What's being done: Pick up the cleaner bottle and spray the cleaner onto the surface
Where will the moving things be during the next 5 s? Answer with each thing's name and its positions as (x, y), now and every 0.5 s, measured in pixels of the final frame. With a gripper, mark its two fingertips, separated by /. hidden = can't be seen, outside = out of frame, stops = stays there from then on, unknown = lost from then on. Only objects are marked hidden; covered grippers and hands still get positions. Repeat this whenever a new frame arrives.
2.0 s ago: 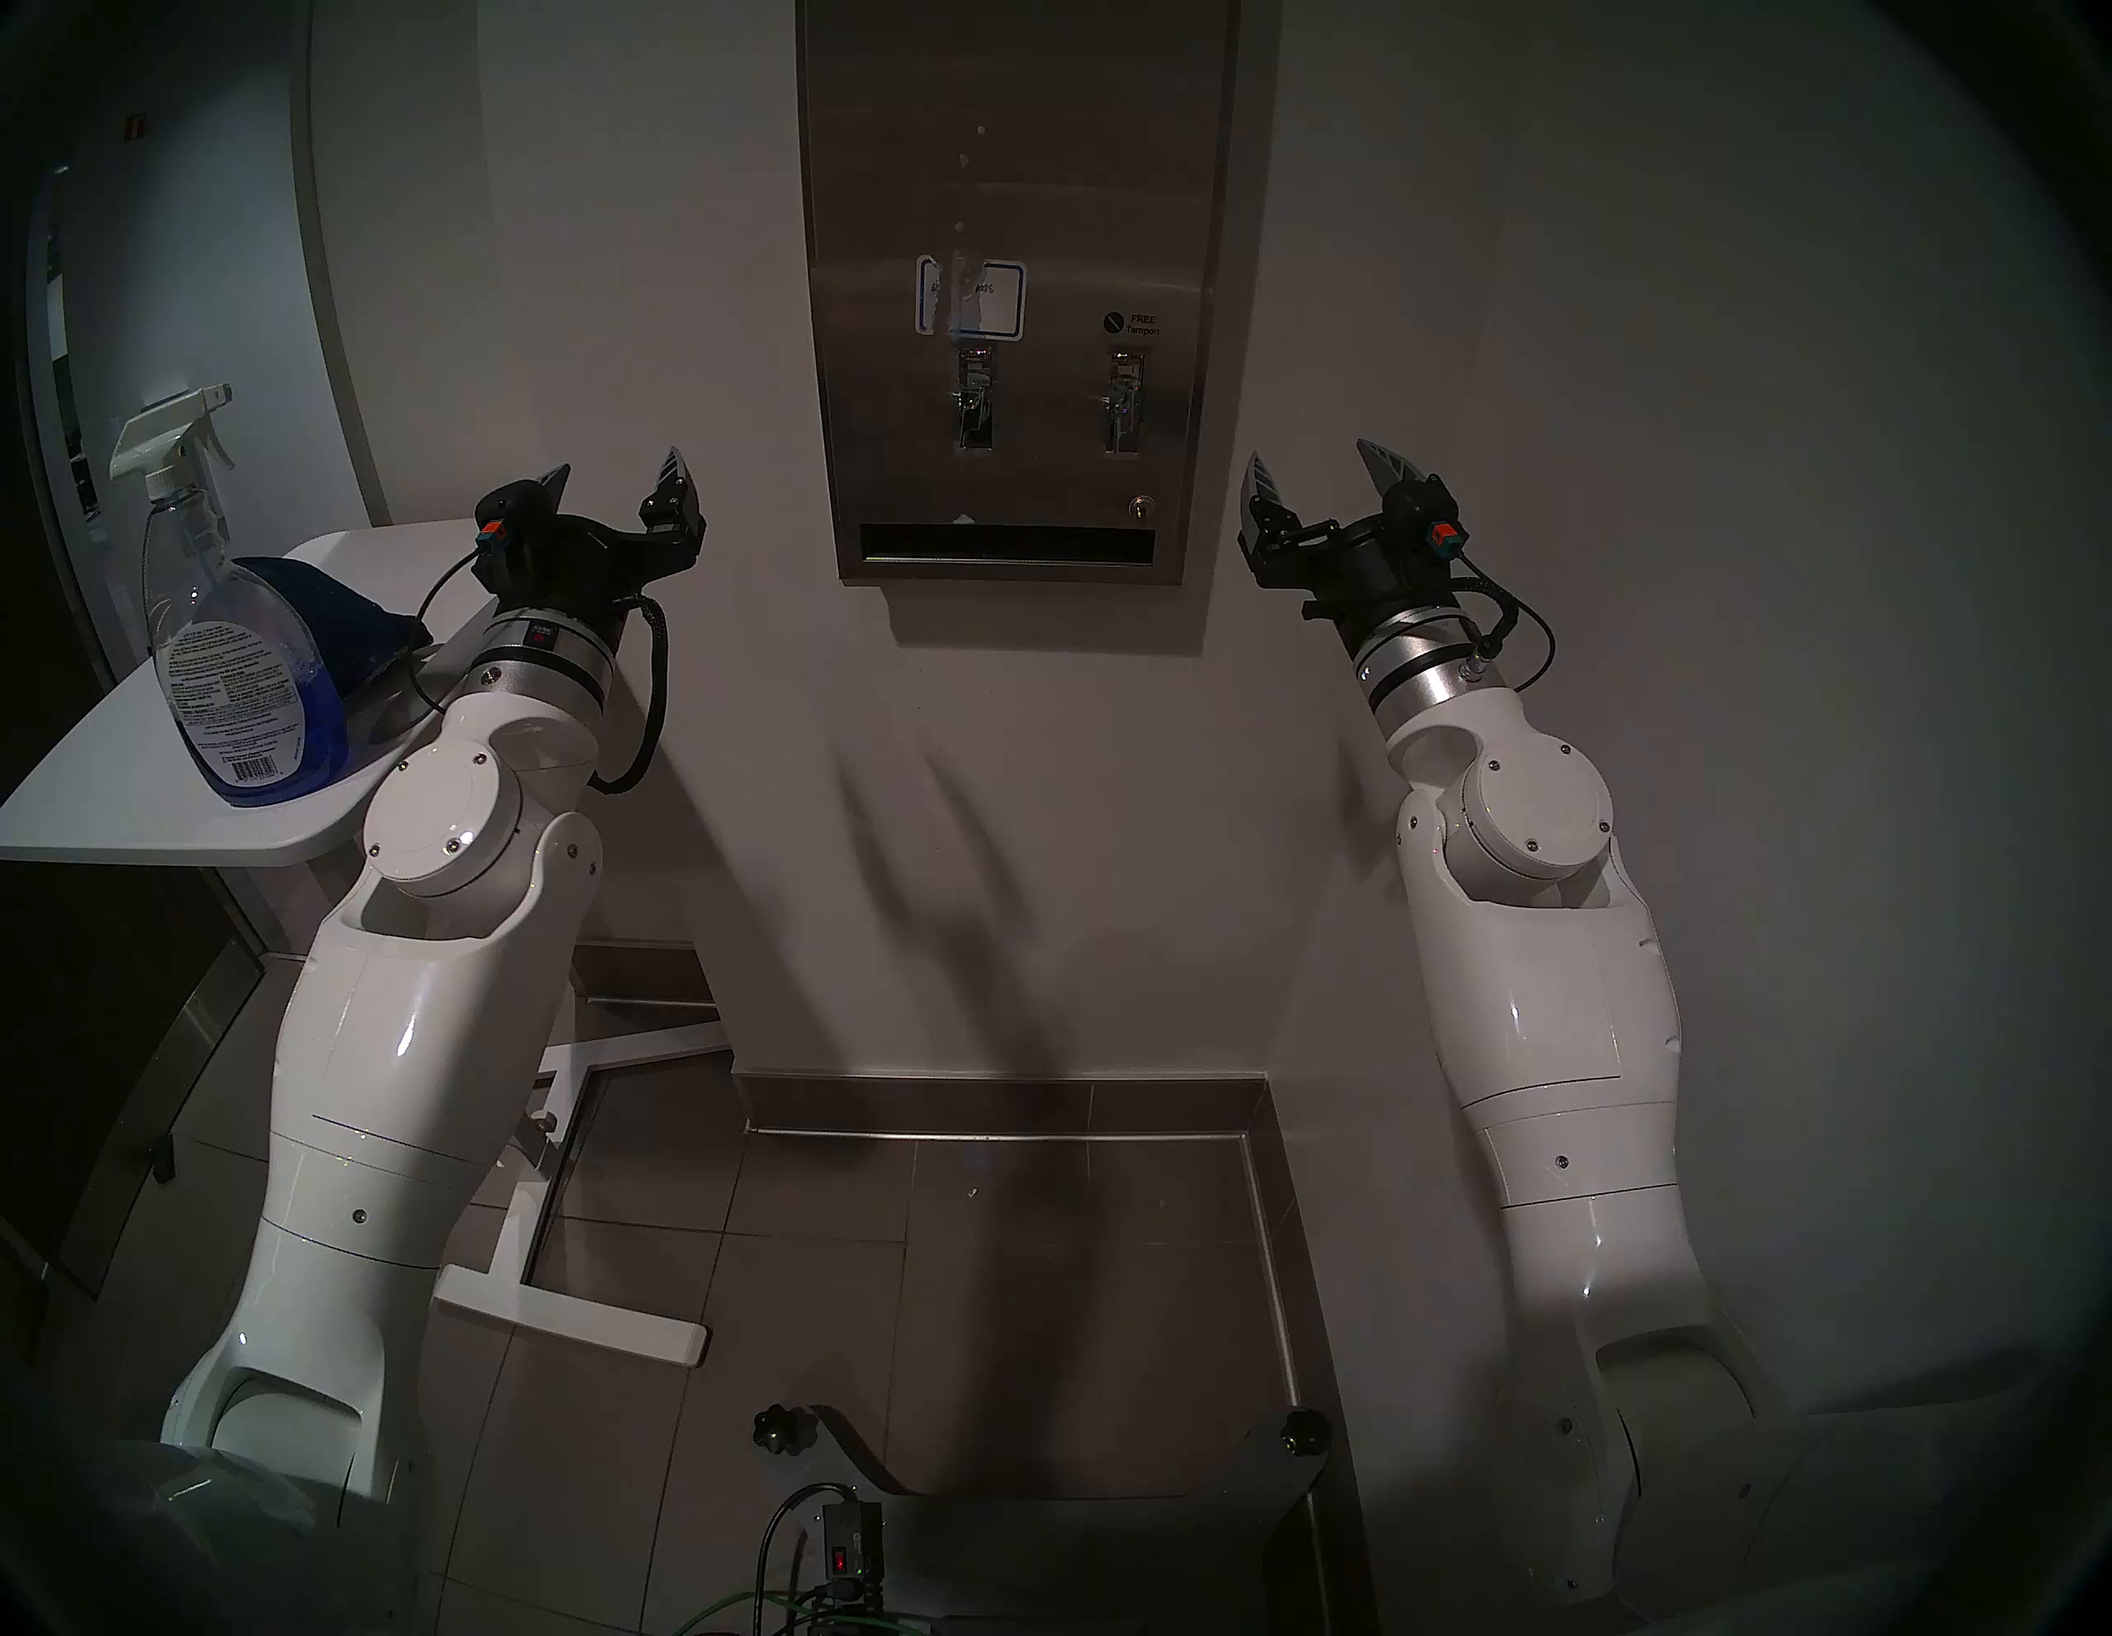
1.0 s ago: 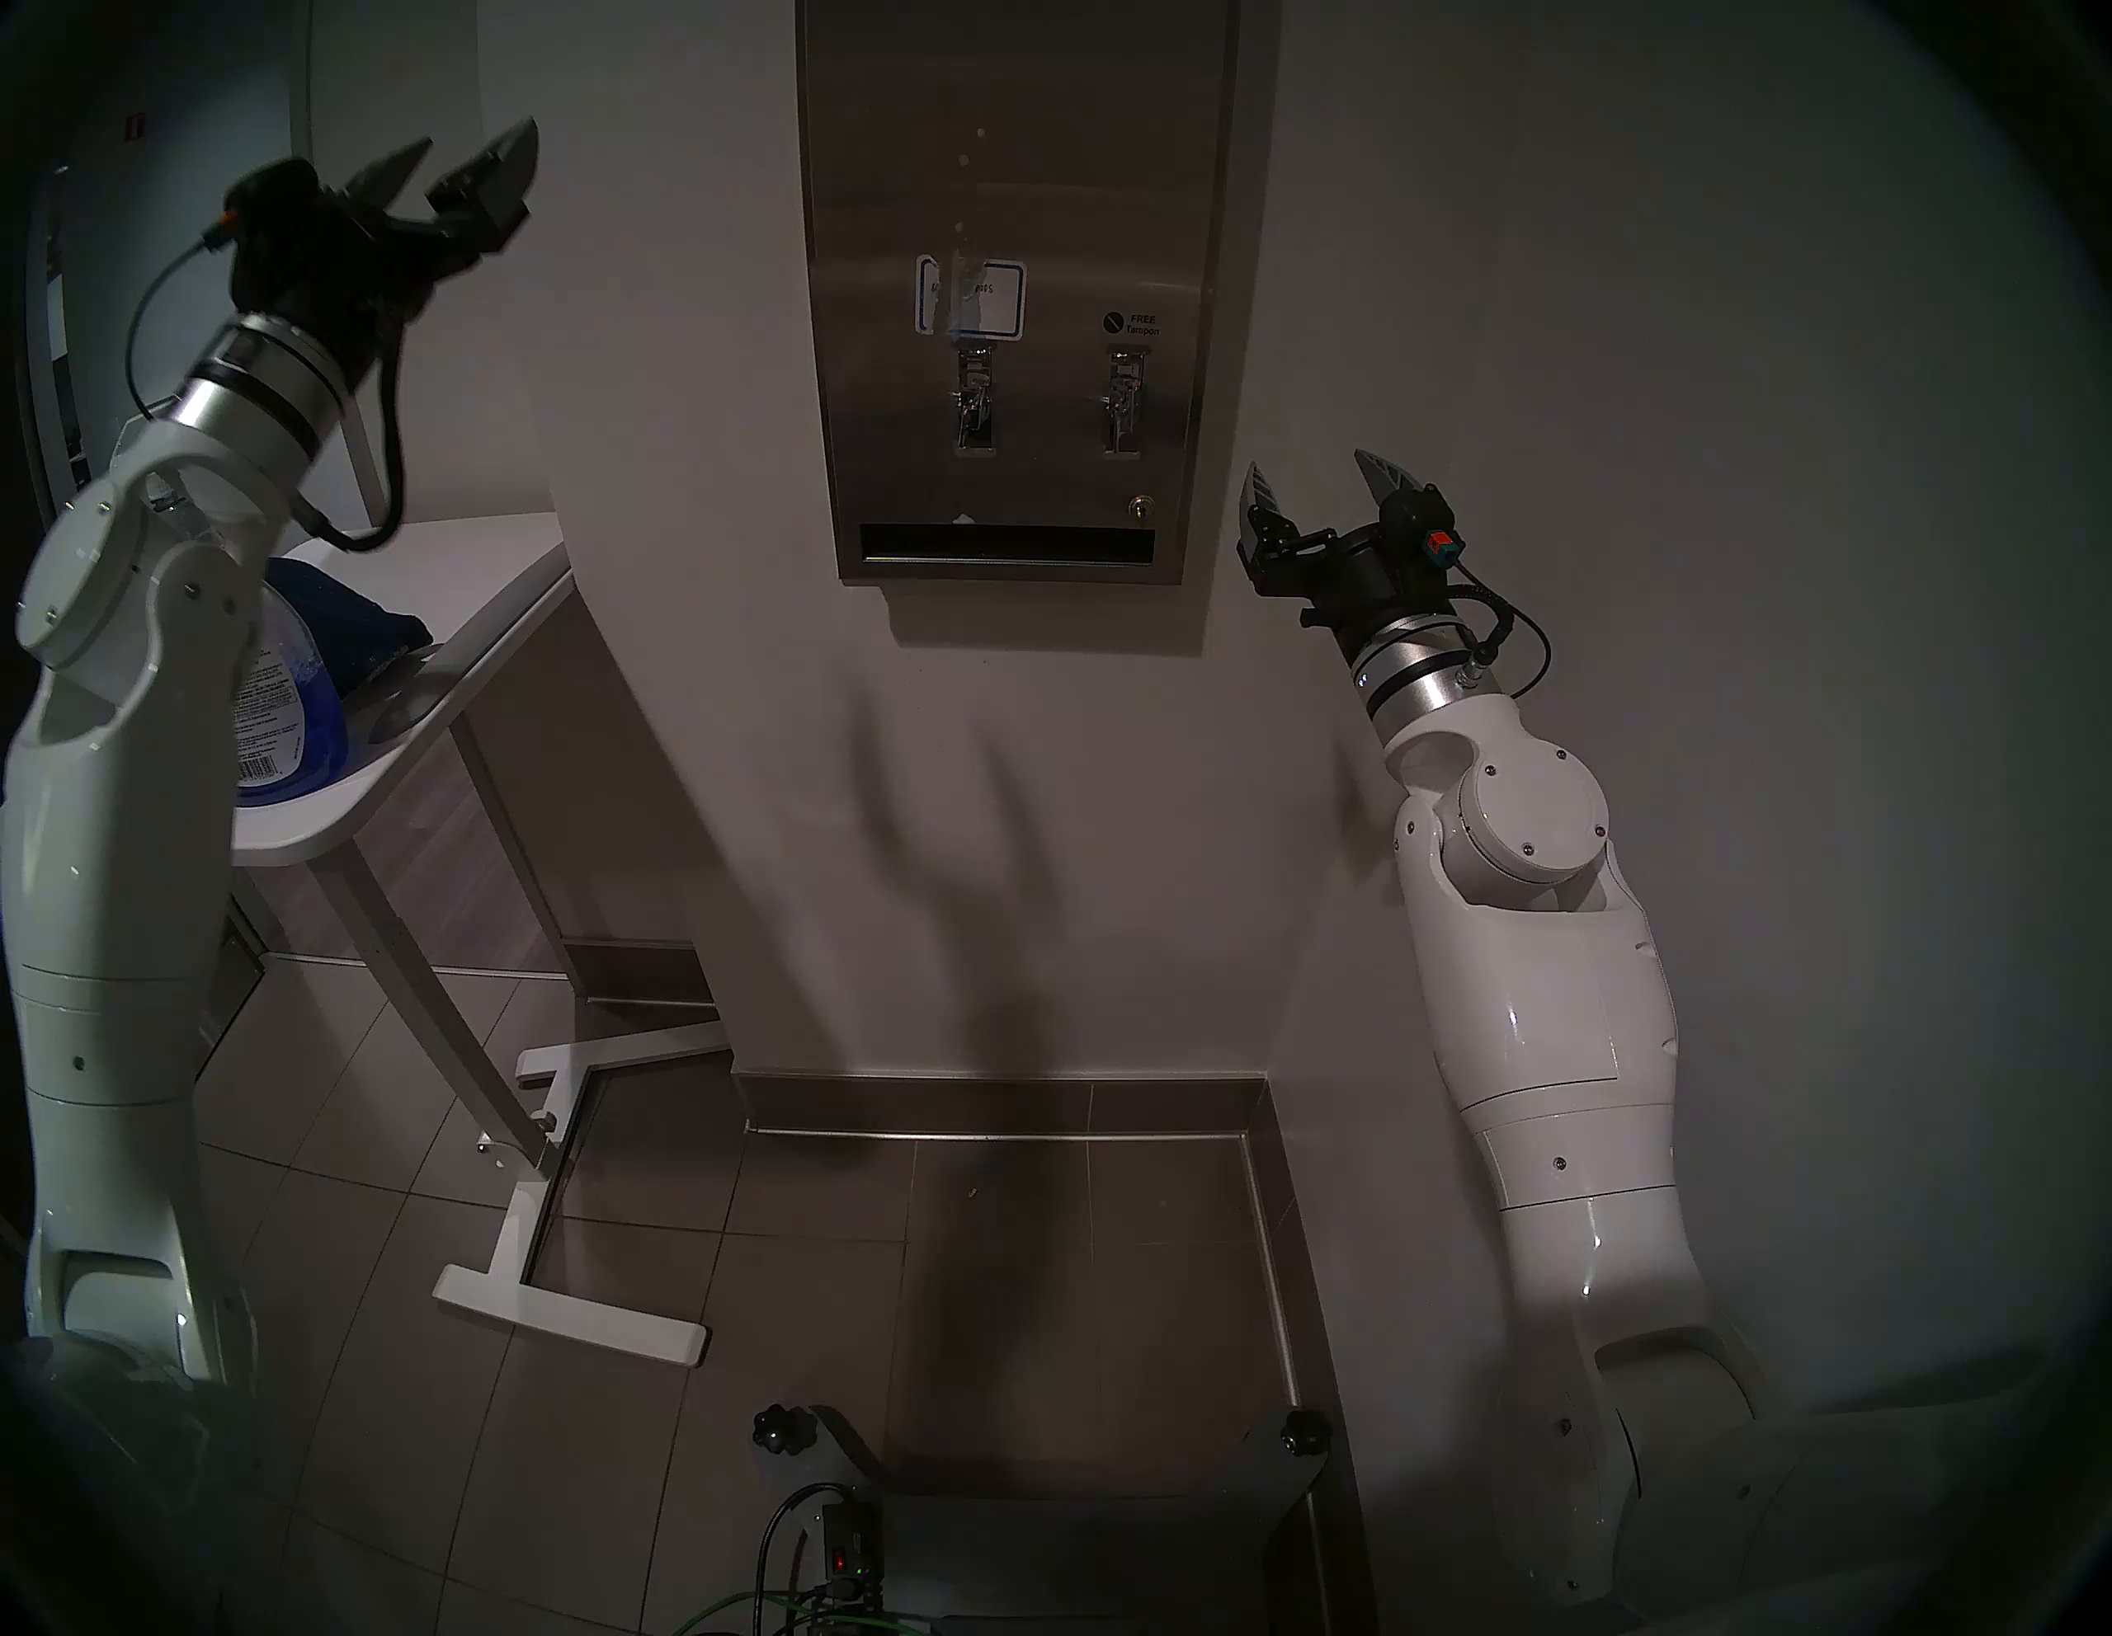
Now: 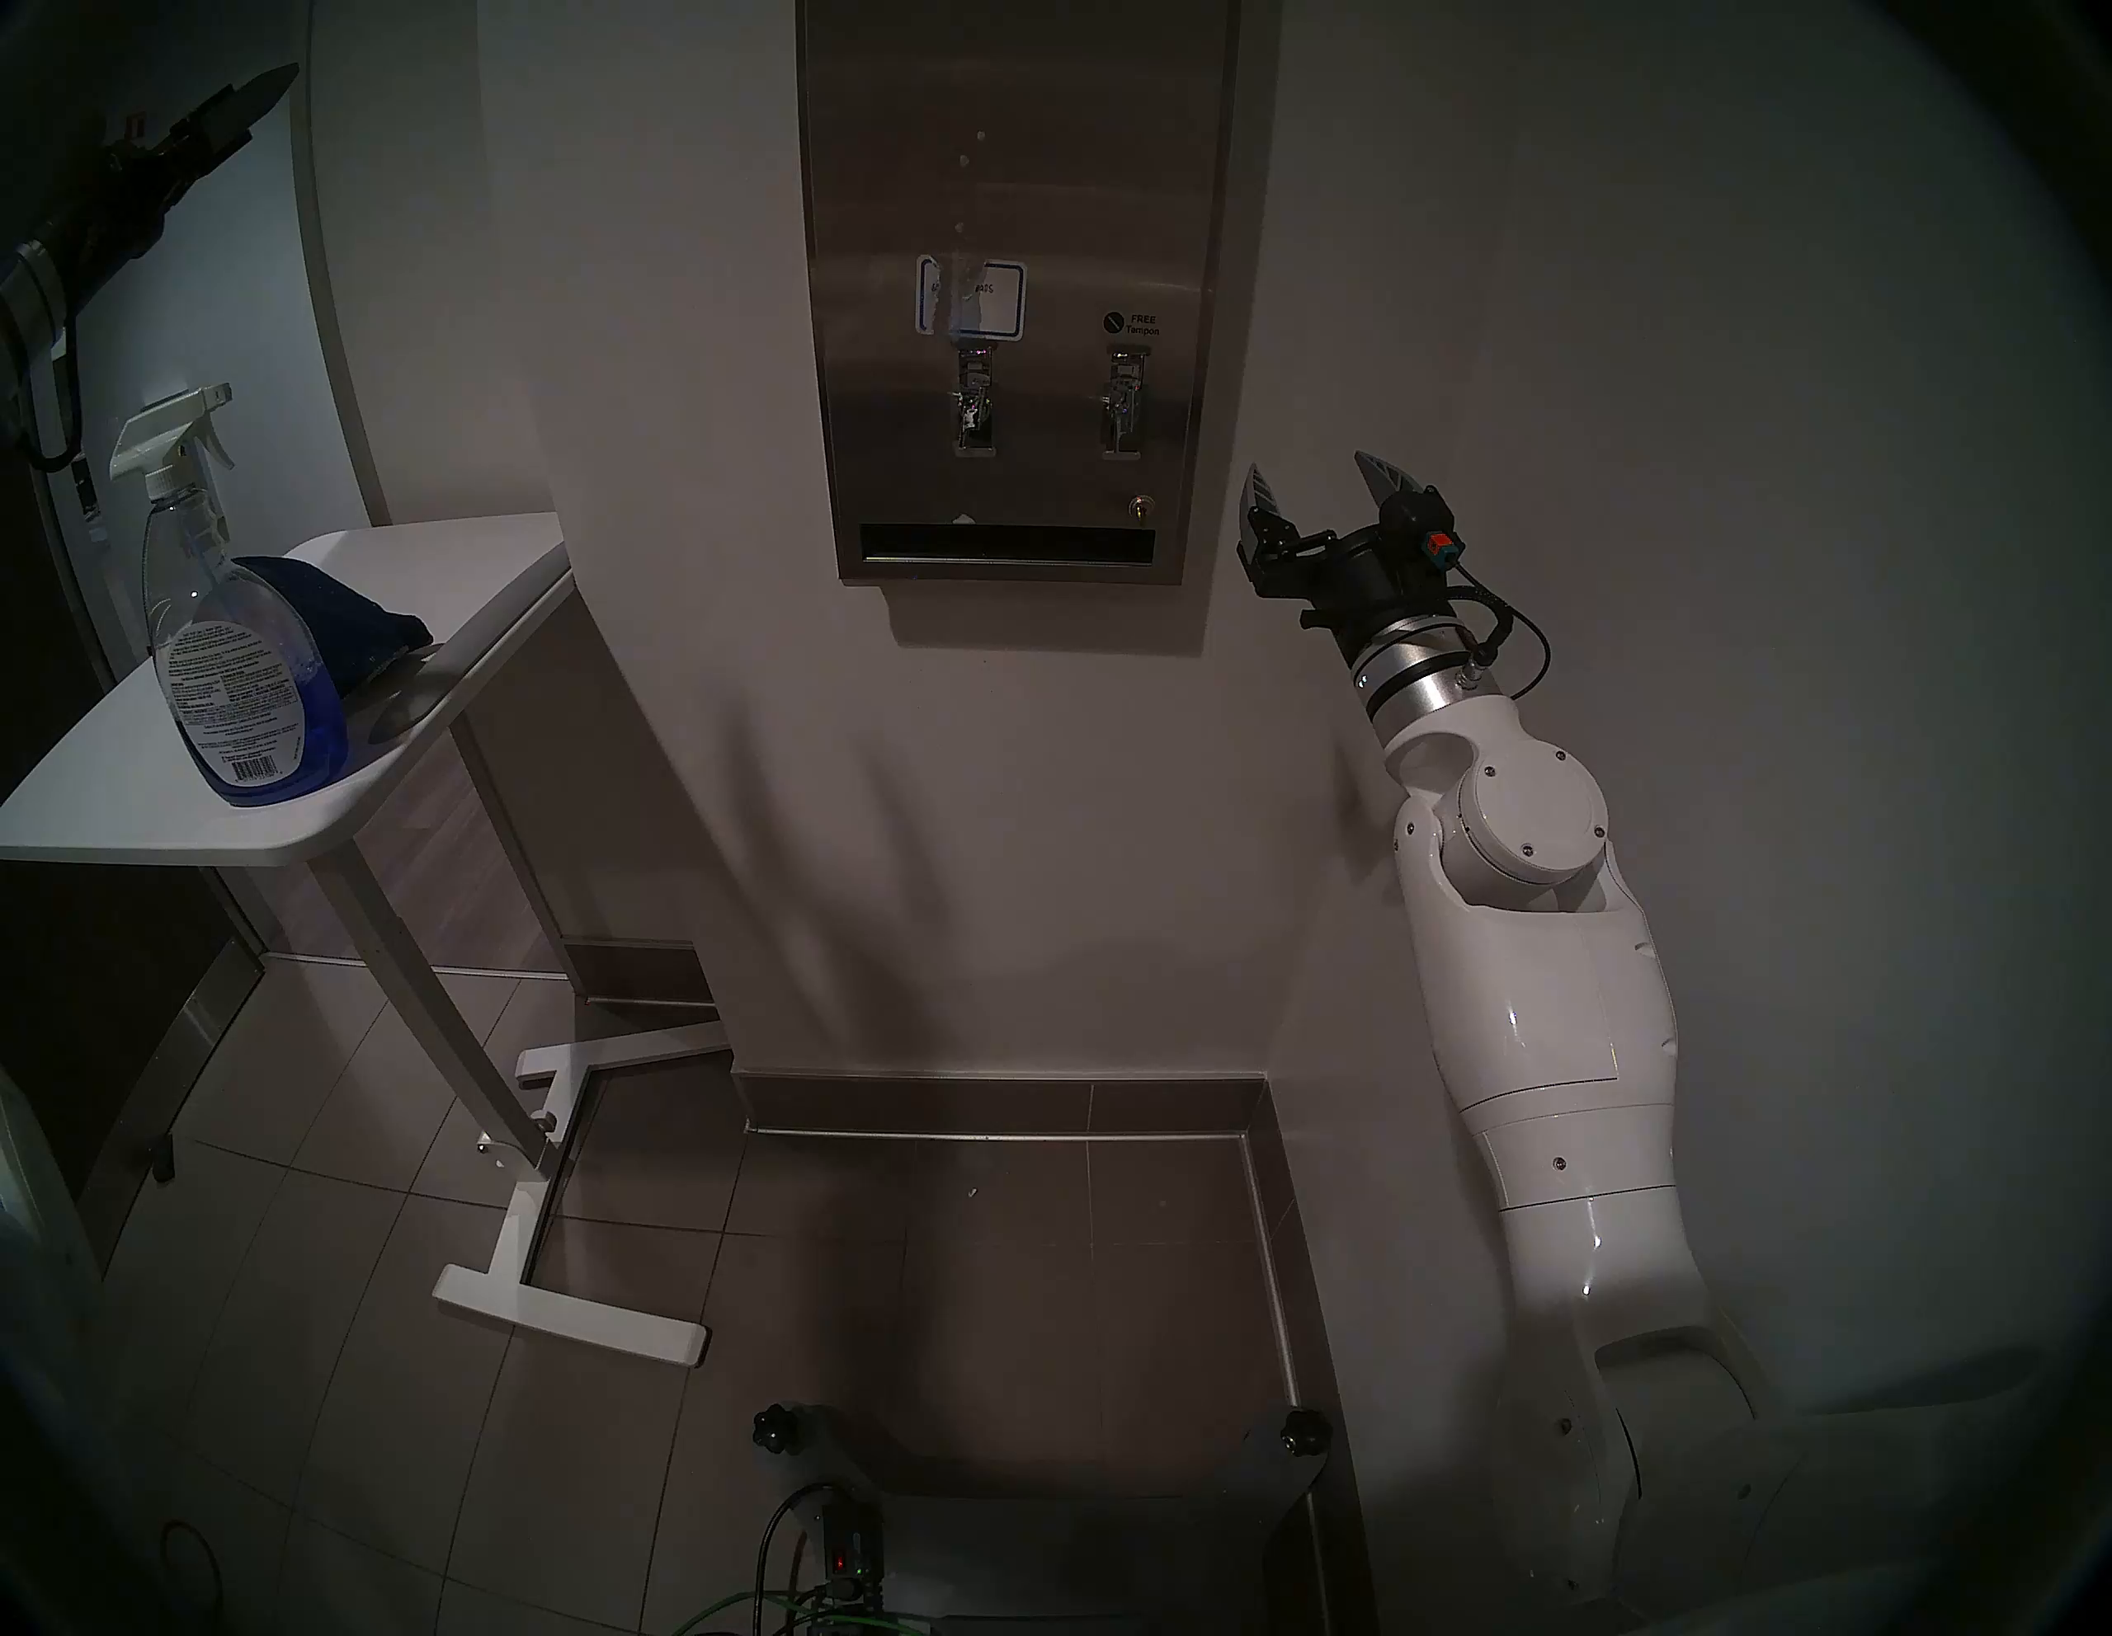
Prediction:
robot's left gripper: outside outside outside outside outside outside outside/(161, 488) (159, 499)/(160, 505) (160, 521)/(163, 520) (163, 542)/(170, 532) (183, 565)/(193, 549)

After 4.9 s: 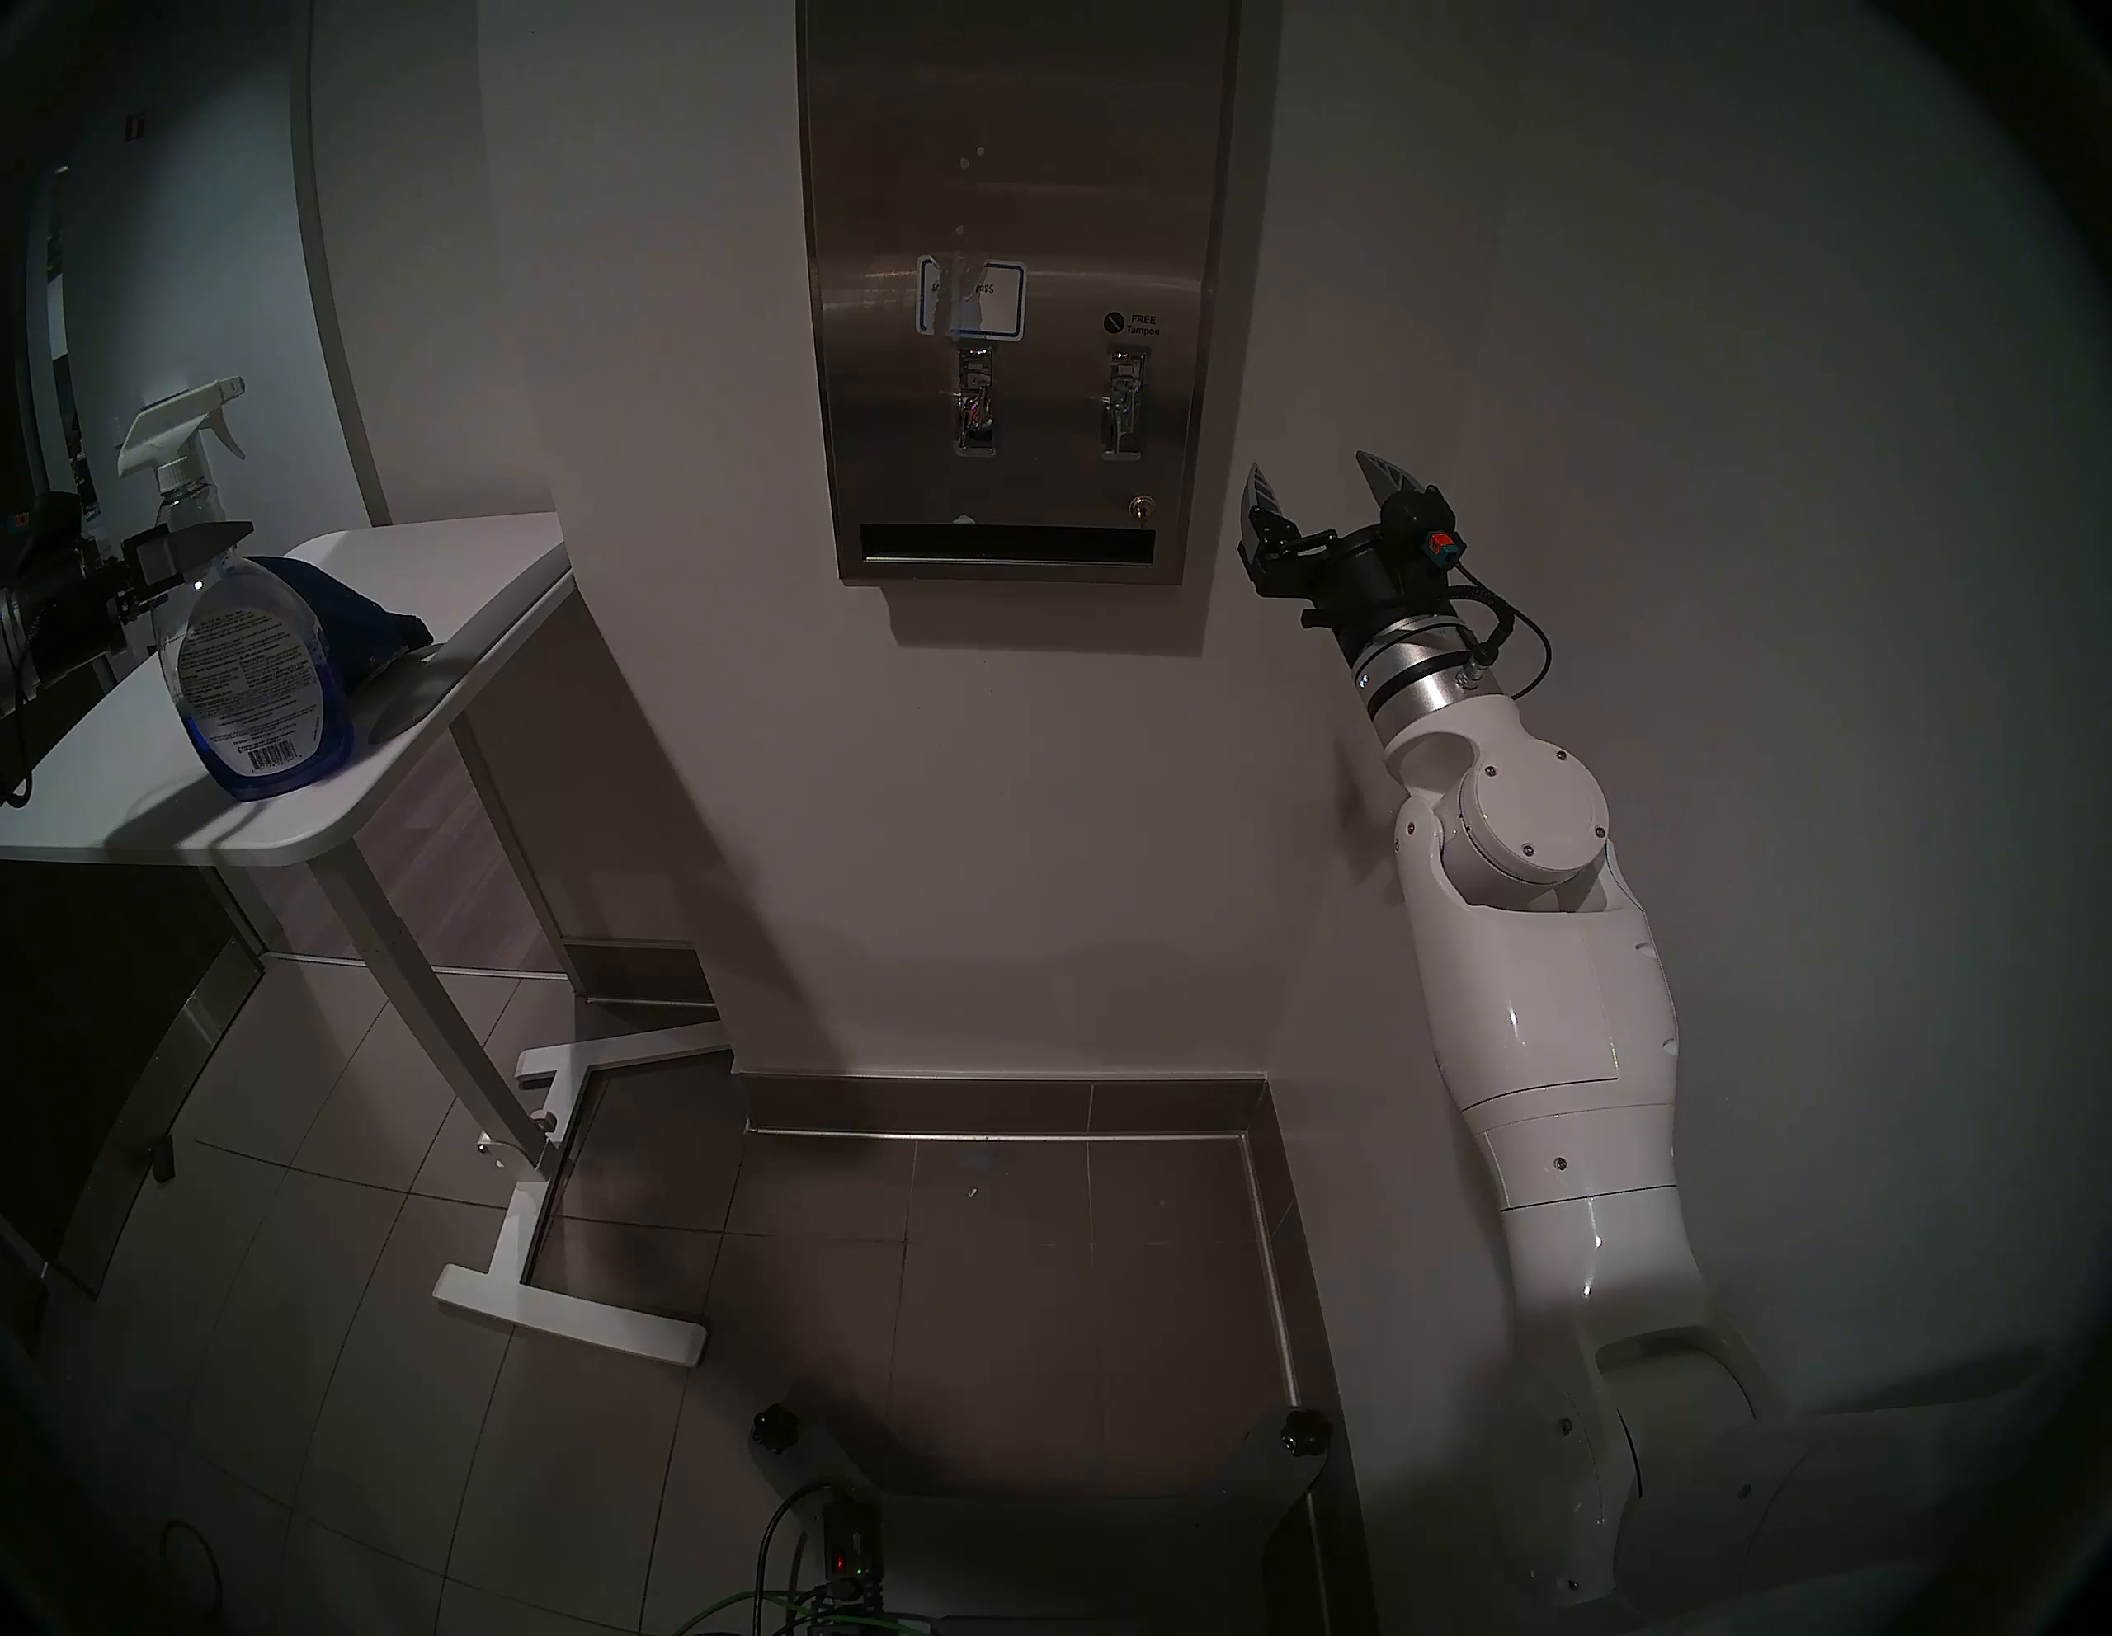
spray bottle of blue cleaner: (238, 623) (250, 625) (269, 613) (313, 565) (363, 490) (437, 466) (485, 444) (489, 424) (467, 419) (437, 422) (464, 428)
robot's left gripper: (178, 560)/(188, 545) (190, 549)/(197, 538) (205, 536)/(208, 531) (257, 497)/(265, 502) (299, 425)/(315, 430) (371, 406)/(390, 412) (416, 385)/(438, 389) (415, 365)/(440, 365) (386, 369)/(413, 363) (352, 377)/(381, 365) (351, 382)/(383, 369)

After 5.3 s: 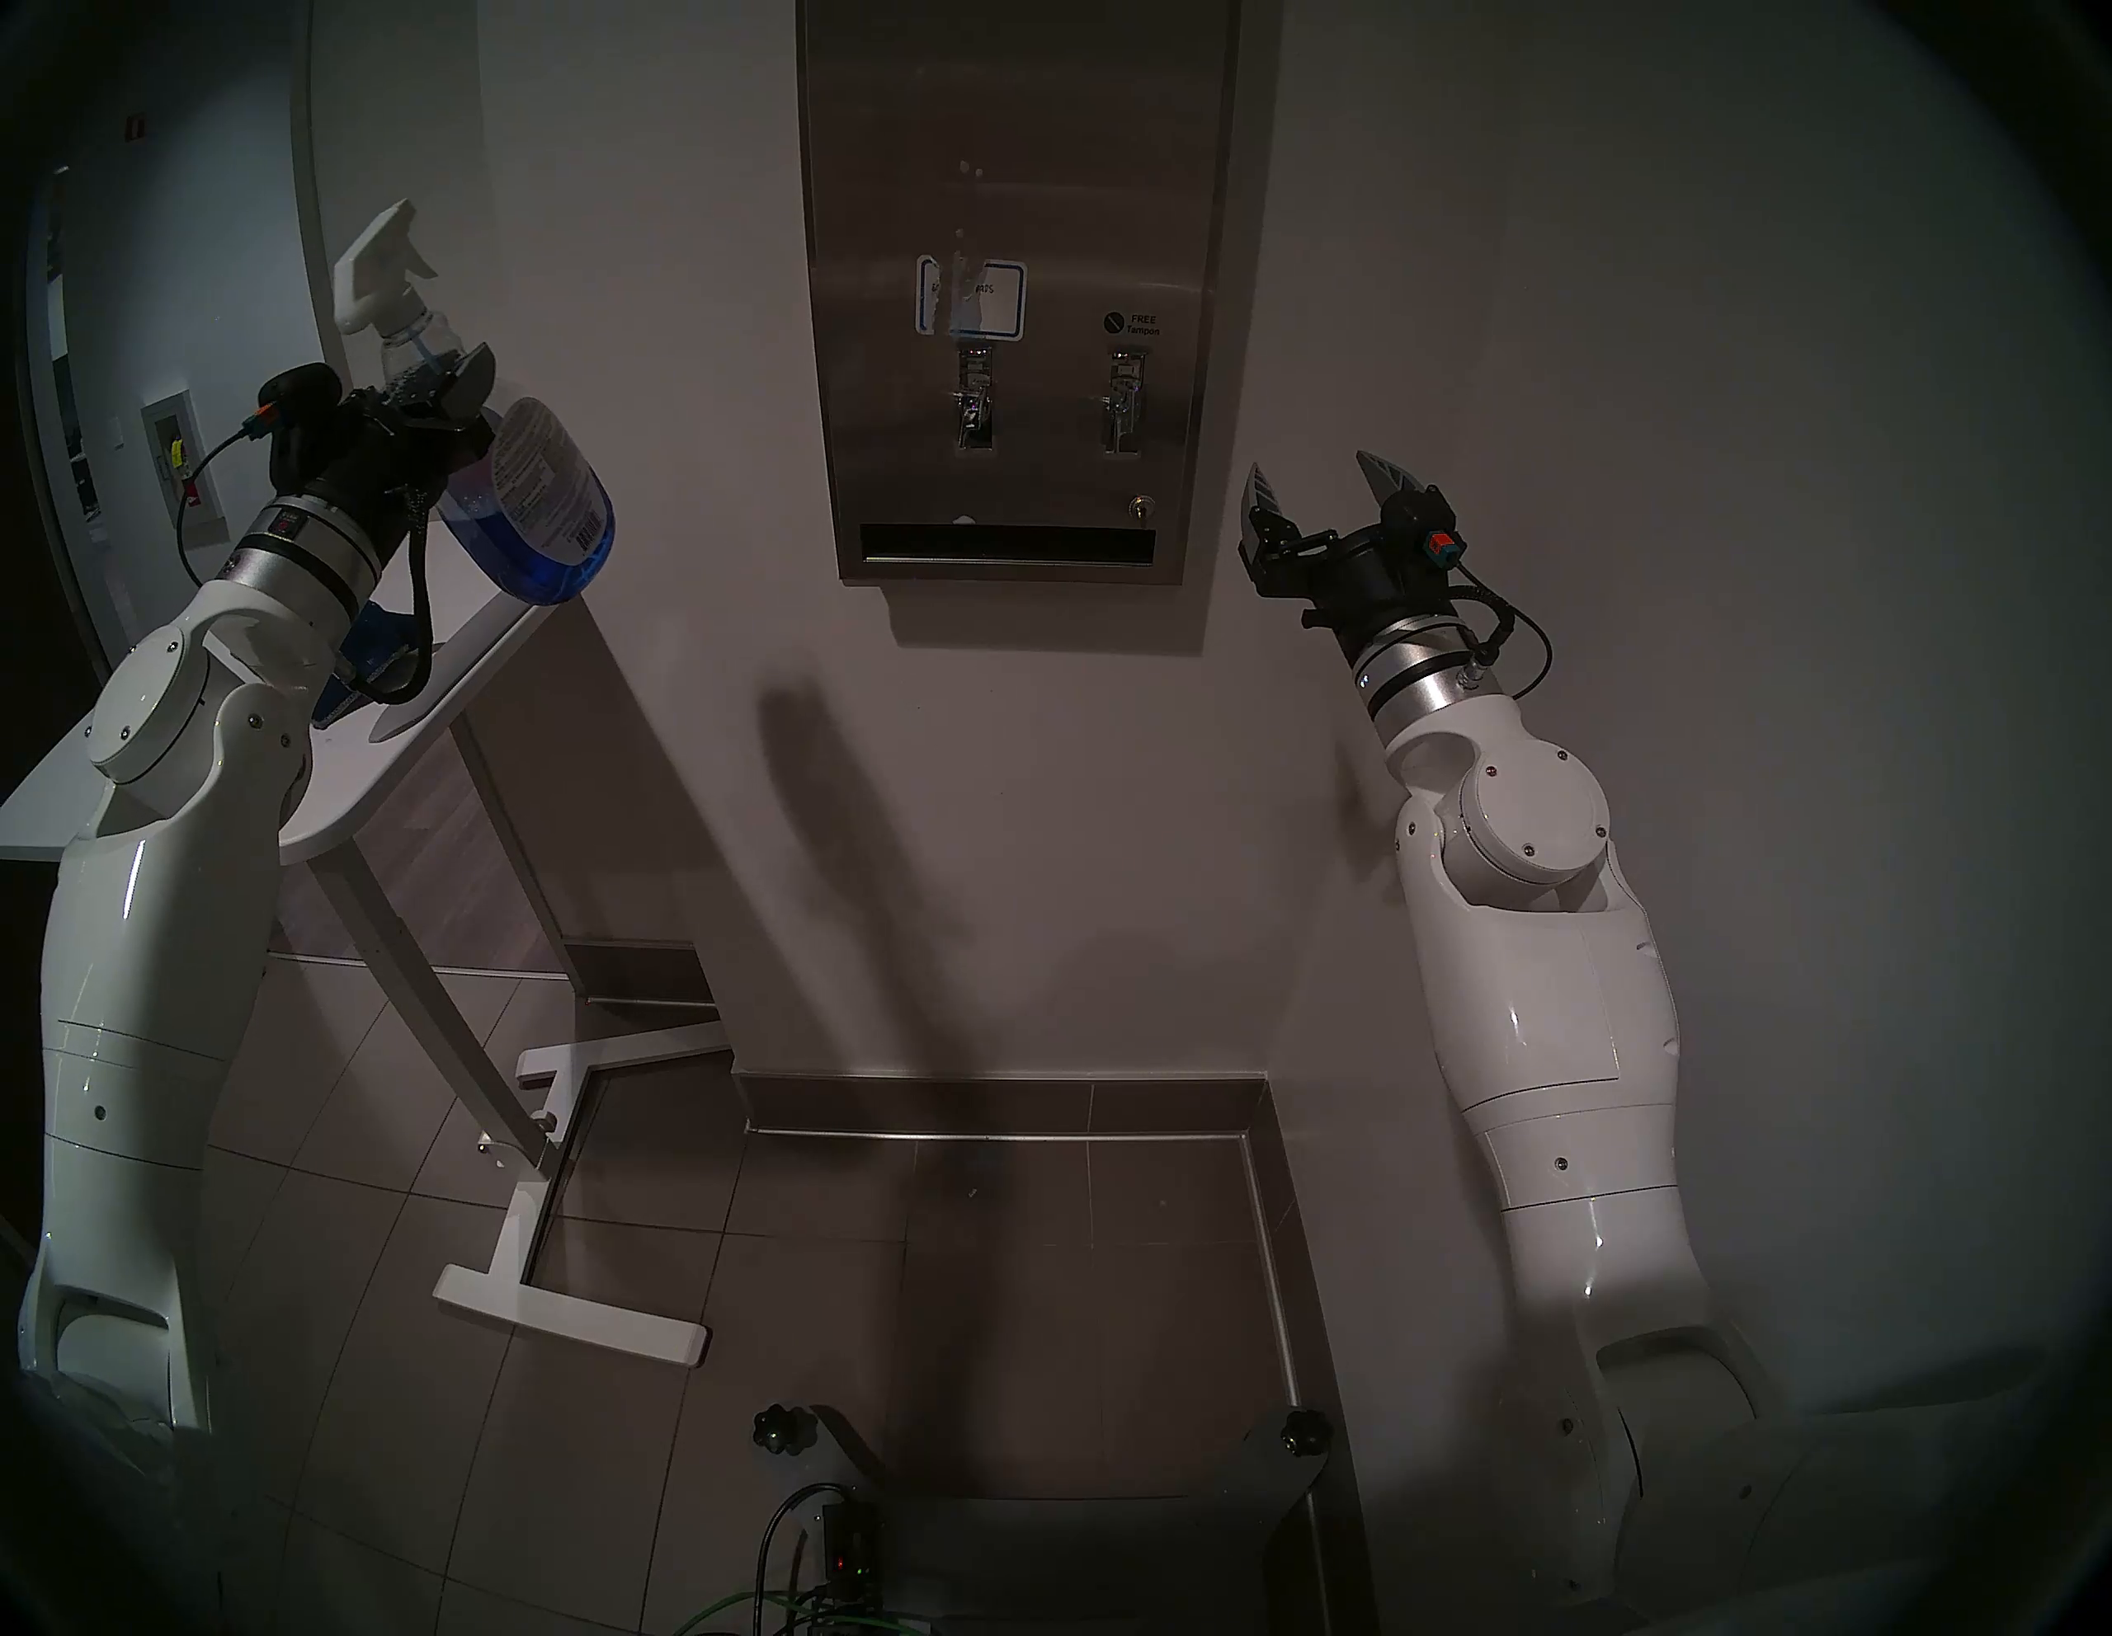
spray bottle of blue cleaner: (485, 432) (574, 437) (663, 442) (738, 424) (812, 406) (867, 396) (922, 386) (977, 376) (991, 357) (996, 343) (999, 331)
robot's left gripper: (414, 377)/(450, 371) (520, 380)/(559, 382) (613, 368)/(654, 372) (711, 347)/(754, 349) (756, 329)/(801, 331) (853, 316)/(900, 319) (937, 311)/(985, 314) (946, 296)/(993, 298) (960, 272)/(1006, 275) (970, 258)/(1016, 261) (976, 240)/(1021, 244)
robot's right gripper: (1380, 490)/(1279, 503) (1381, 490)/(1279, 502) (1381, 490)/(1279, 502) (1381, 490)/(1279, 503) (1380, 490)/(1279, 503) (1380, 492)/(1279, 504) (1380, 492)/(1279, 504) (1380, 492)/(1279, 504) (1380, 488)/(1279, 501) (1371, 440)/(1269, 460) (1323, 343)/(1218, 382)

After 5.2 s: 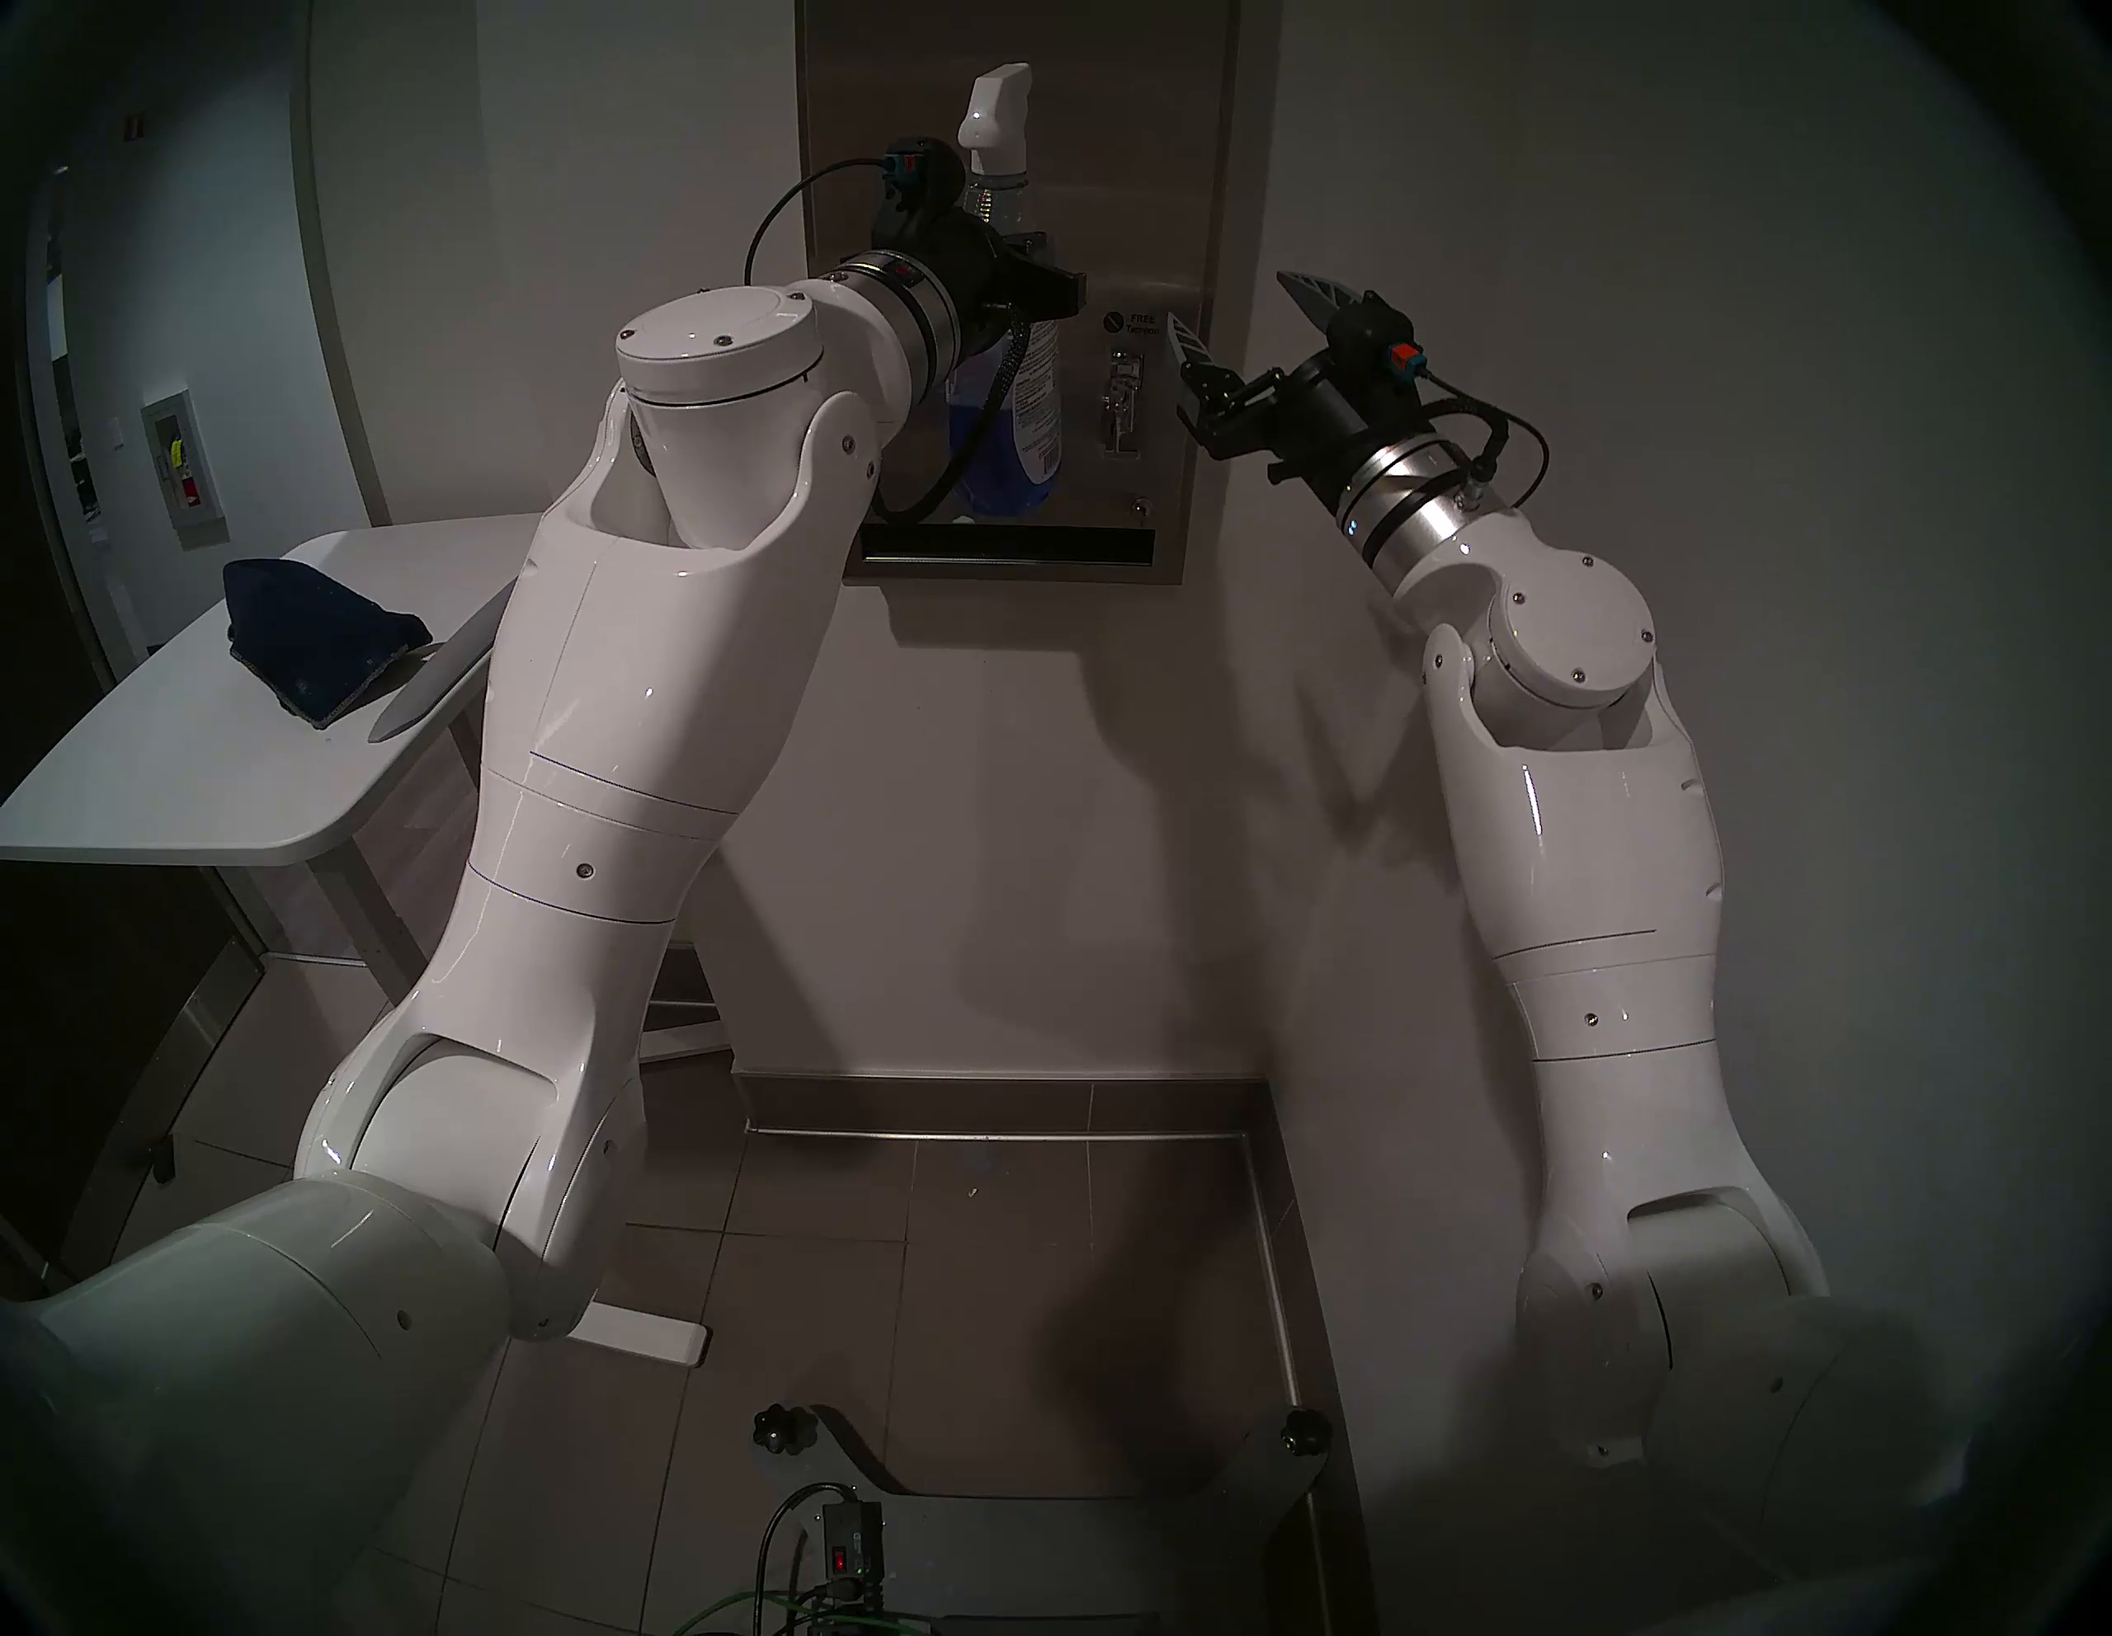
robot's right gripper: (1316, 307)/(1210, 350) (1285, 222)/(1179, 271) (1241, 185)/(1139, 234) (1203, 183)/(1107, 218) (1167, 194)/(1077, 216) (1160, 177)/(1074, 187) (1164, 160)/(1089, 158) (1168, 131)/(1106, 119) (1157, 144)/(1104, 136) (1133, 143)/(1085, 144) (1098, 142)/(1046, 146)

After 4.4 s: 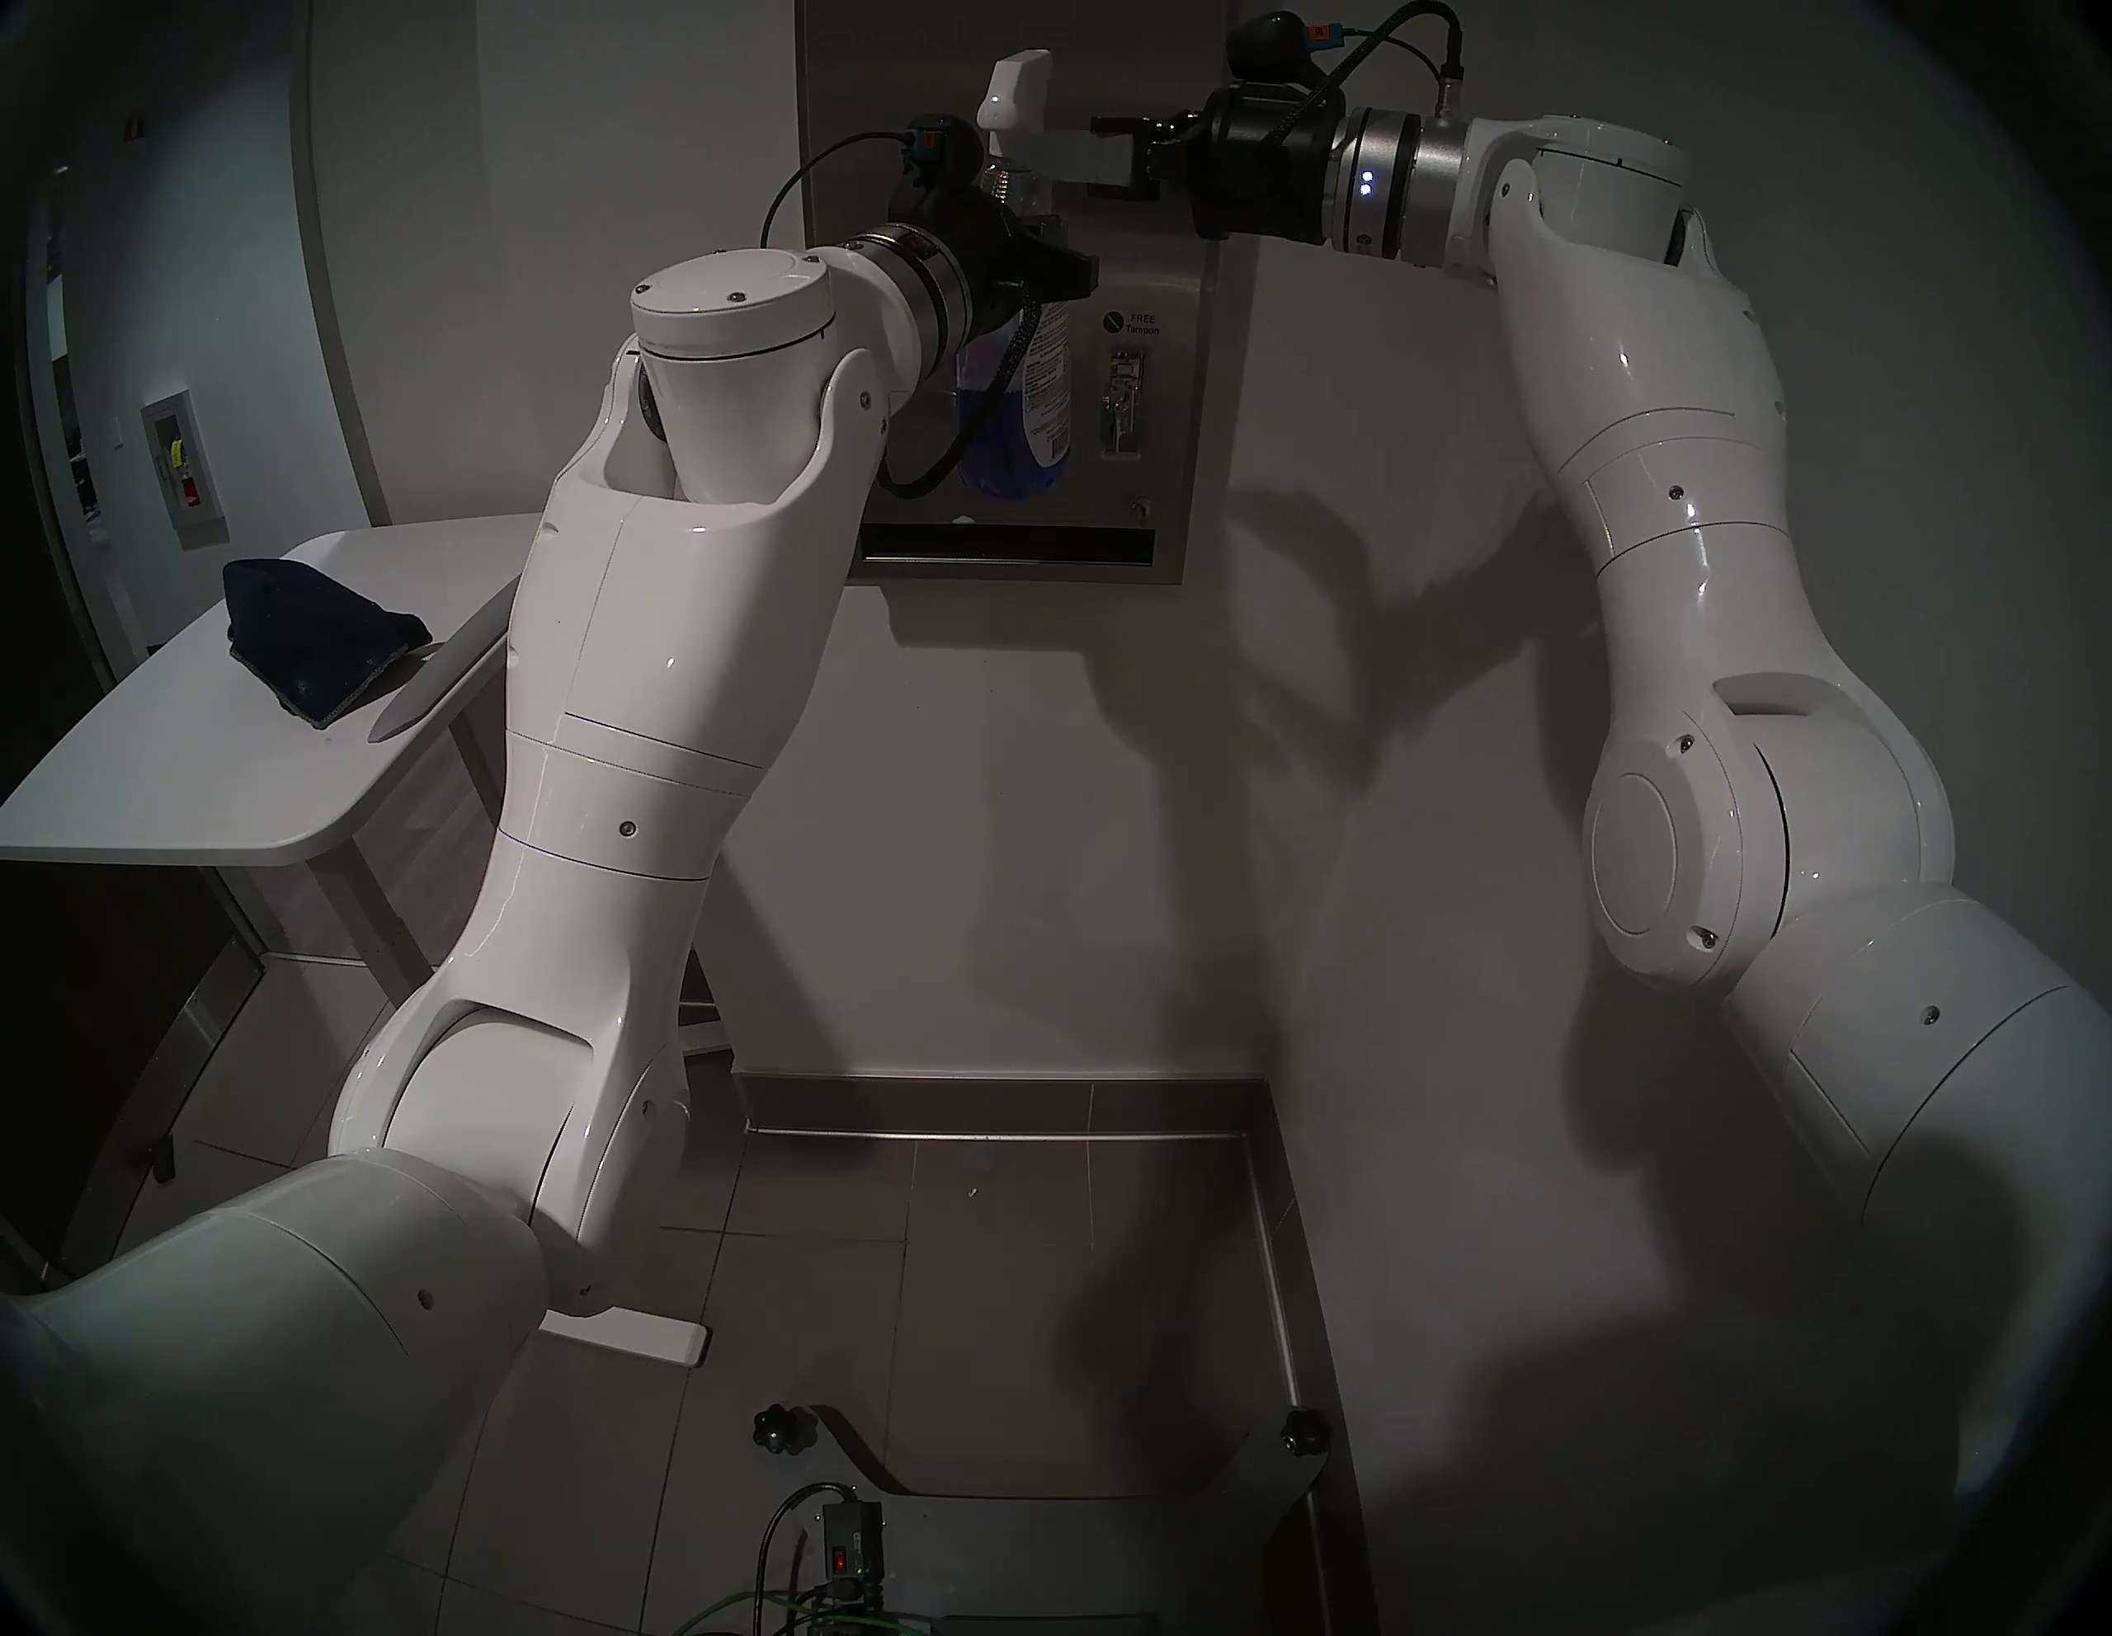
robot's right gripper: (1137, 148)/(1089, 148) (1107, 141)/(1056, 145) (1067, 140)/(1013, 145) (1044, 126)/(988, 133) (1012, 123)/(995, 126) (1038, 108)/(984, 118) (1024, 122)/(1004, 128) (1012, 119)/(996, 123) (1016, 110)/(966, 121) (1017, 108)/(968, 119) (1069, 108)/(1023, 118)

